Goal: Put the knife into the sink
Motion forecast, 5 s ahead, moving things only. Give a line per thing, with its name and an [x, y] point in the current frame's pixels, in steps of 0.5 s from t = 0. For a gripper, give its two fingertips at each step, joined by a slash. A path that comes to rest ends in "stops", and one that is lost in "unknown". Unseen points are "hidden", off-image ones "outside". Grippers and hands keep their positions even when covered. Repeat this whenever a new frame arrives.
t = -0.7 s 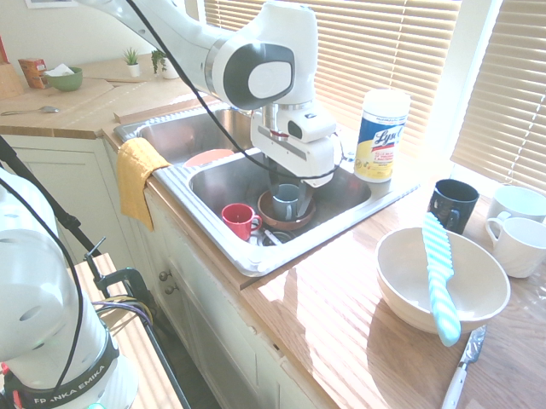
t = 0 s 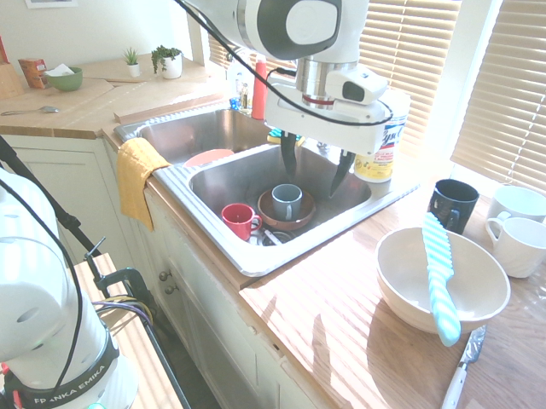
light blue plastic knife: [440, 279] [440, 279] [440, 279] [440, 279] [440, 279] [441, 278] [441, 277] [400, 236] [358, 195] [319, 158] [302, 183]
gripper: [334, 193]/[296, 179] [394, 213]/[341, 204] [449, 262]/[391, 248] [461, 291]/[405, 274] [464, 290]/[417, 276] [451, 290]/[422, 281] [443, 287]/[431, 284] [448, 249]/[436, 245] [412, 196]/[401, 193] [328, 170]/[322, 167] [294, 194]/[289, 191]

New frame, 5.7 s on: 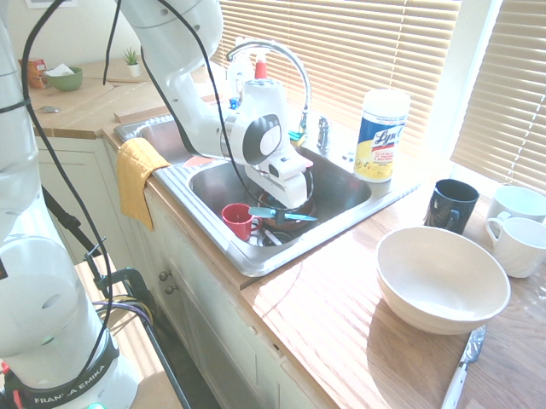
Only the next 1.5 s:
light blue plastic knife: [281, 215] [282, 230] [283, 241] hidden
gripper: [281, 221]/[277, 218] [286, 236]/[283, 233] [281, 247]/[278, 244] [283, 252]/[277, 244]

